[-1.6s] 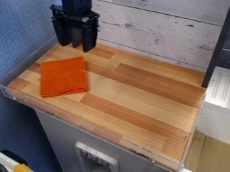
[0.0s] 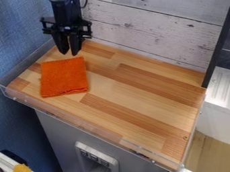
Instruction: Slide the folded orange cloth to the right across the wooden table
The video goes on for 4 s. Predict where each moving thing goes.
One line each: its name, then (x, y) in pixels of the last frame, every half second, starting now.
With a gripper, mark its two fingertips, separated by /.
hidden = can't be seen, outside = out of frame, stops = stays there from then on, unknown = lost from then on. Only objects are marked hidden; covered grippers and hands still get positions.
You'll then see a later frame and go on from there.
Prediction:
folded orange cloth: (64, 77) (64, 77) (64, 77) (64, 77) (78, 81) (94, 85) (103, 85) (108, 87) (110, 87)
black robot gripper: (64, 54)/(74, 55) (66, 68)/(70, 68) (67, 76)/(69, 76) (68, 84)/(71, 84) (82, 89)/(85, 90) (98, 94)/(101, 94) (107, 92)/(113, 93) (115, 87)/(129, 91) (131, 75)/(156, 82)

